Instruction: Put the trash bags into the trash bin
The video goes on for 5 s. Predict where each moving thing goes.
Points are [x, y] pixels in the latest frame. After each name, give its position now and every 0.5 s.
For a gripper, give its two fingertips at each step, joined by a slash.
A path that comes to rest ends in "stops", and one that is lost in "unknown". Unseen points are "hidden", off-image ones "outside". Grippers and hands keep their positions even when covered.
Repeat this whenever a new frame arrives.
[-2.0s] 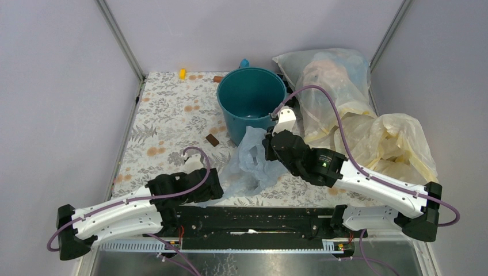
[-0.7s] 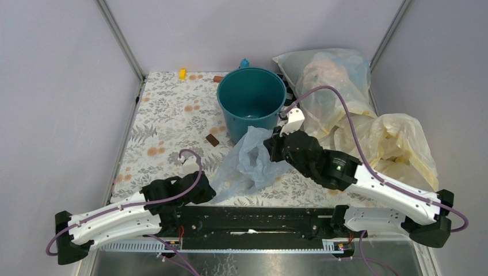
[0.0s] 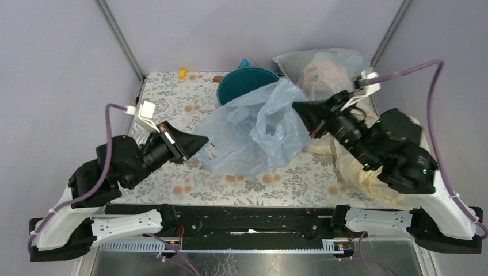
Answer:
light blue plastic trash bag: [255, 130] [245, 101] [244, 71] [245, 72] [250, 81] [252, 85] [252, 85] [250, 86] [246, 87] [247, 89] [251, 93]
robot's left gripper: [209, 137]/[209, 137] [207, 86]/[207, 86] [211, 56]/[211, 56] [220, 58]/[220, 58] [233, 74]/[233, 74] [237, 74]/[237, 74] [238, 75]/[238, 75] [233, 73]/[233, 73] [224, 67]/[224, 67] [239, 74]/[239, 74] [246, 92]/[246, 92]
robot's right gripper: [292, 102]/[292, 102] [255, 73]/[255, 73] [275, 40]/[275, 40] [275, 53]/[275, 53] [269, 75]/[291, 69] [274, 84]/[299, 77] [261, 100]/[281, 96] [276, 83]/[276, 83] [264, 84]/[264, 84] [254, 90]/[254, 90] [253, 103]/[253, 103]

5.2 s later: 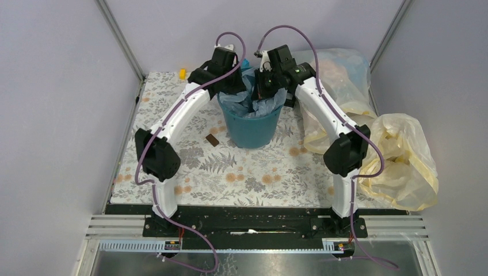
robot's left gripper: [245, 88]/[245, 88] [218, 66]/[218, 66] [198, 65]/[198, 65] [191, 82]/[191, 82] [198, 103]/[198, 103] [201, 87]/[201, 87] [201, 71]/[201, 71] [201, 66]/[201, 66] [199, 67]/[199, 67] [205, 76]/[205, 76] [208, 83]/[208, 83]
robot's right gripper: [253, 99]/[253, 99] [267, 85]/[267, 85] [291, 87]/[291, 87] [307, 100]/[307, 100] [301, 122]/[304, 122] [299, 103]/[317, 99] [273, 90]/[288, 75] [256, 95]/[267, 77] [264, 72]/[264, 72] [269, 55]/[269, 55] [268, 66]/[269, 66]

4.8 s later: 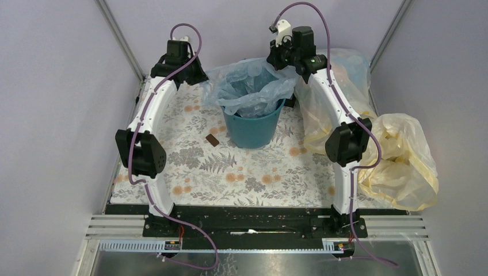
light blue plastic trash bag: [249, 87] [252, 91] [251, 91] [252, 92] [255, 92] [256, 92] [255, 93] [252, 95] [252, 97] stops
robot's left gripper: [207, 78]/[207, 78] [212, 101]/[212, 101] [203, 93]/[212, 88] [198, 104]/[211, 96] [202, 112]/[213, 104] [204, 110]/[213, 102] [212, 105]/[212, 105] [212, 115]/[212, 115] [212, 117]/[212, 117] [215, 122]/[215, 122] [215, 123]/[215, 123]
robot's right gripper: [268, 60]/[268, 60] [271, 69]/[276, 67] [282, 51]/[302, 48] [281, 76]/[298, 75] [289, 90]/[307, 89] [293, 100]/[304, 101] [294, 110]/[294, 110] [286, 124]/[286, 124] [280, 130]/[280, 130] [279, 133]/[279, 133] [279, 136]/[279, 136]

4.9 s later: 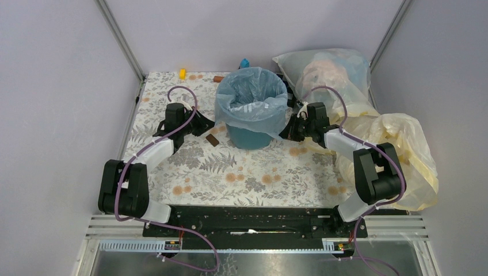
robot's left gripper: [215, 123]/[215, 123] [215, 124]/[215, 124] [206, 121]/[211, 117] [205, 110]/[211, 105] [212, 116]/[217, 111] [218, 120]/[220, 117] [219, 120]/[221, 118] [219, 120]/[222, 118] [222, 118]/[225, 117] stops
robot's right gripper: [279, 136]/[279, 136] [279, 138]/[282, 139] [290, 120]/[300, 121] [296, 98]/[305, 97] [259, 97]/[259, 97] [255, 119]/[255, 119] [256, 128]/[256, 128] [257, 136]/[257, 136] [256, 139]/[256, 139] [256, 141]/[256, 141] [258, 143]/[258, 143]

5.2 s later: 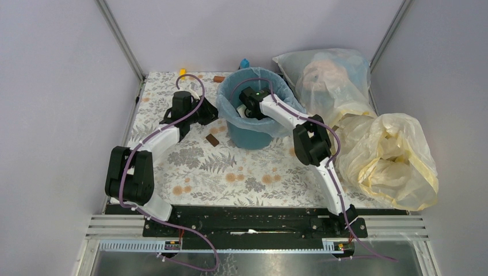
robot's left gripper: [222, 114]/[224, 113] [223, 113]/[223, 113] [223, 113]/[223, 113] [219, 117]/[223, 114] [199, 113]/[212, 103] [187, 102]/[204, 92] [209, 95]/[228, 89] [191, 126]/[210, 121] [188, 142]/[206, 137] [175, 141]/[196, 135] [165, 144]/[186, 138]
robot's right gripper: [259, 143]/[259, 143] [256, 134]/[256, 133] [254, 120]/[258, 117] [251, 103]/[265, 96] [272, 90]/[296, 84] [281, 109]/[304, 107] [288, 120]/[311, 117] [295, 145]/[317, 141] [299, 151]/[320, 148] [321, 138]/[342, 142] [321, 135]/[341, 138]

